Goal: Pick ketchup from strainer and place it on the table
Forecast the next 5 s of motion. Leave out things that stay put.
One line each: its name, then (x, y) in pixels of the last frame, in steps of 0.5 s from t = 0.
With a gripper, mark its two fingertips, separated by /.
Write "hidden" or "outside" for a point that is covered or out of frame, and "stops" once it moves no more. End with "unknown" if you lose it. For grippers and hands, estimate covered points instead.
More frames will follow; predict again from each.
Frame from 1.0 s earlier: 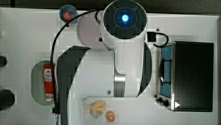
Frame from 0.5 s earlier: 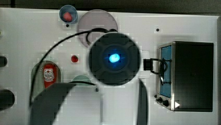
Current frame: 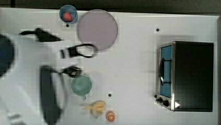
red ketchup bottle: hidden (49, 82) (49, 82) (49, 82) (49, 82) (47, 81) (34, 79) (52, 69) (80, 57) (108, 46) hidden
gripper: (75, 70)/(54, 59) (35, 86)/(15, 84) (33, 84)/(14, 84) (50, 83)/(34, 82) (55, 83)/(41, 82) (54, 81)/(44, 80) (39, 81)/(27, 79) (31, 72)/(17, 68) (65, 51)/(53, 45) (121, 44)/(110, 38) (133, 51)/(122, 45)

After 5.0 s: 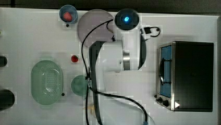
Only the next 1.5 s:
gripper: (132, 51)/(121, 46) (117, 64)/(107, 59) (118, 73)/(108, 68) (121, 67)/(107, 60)

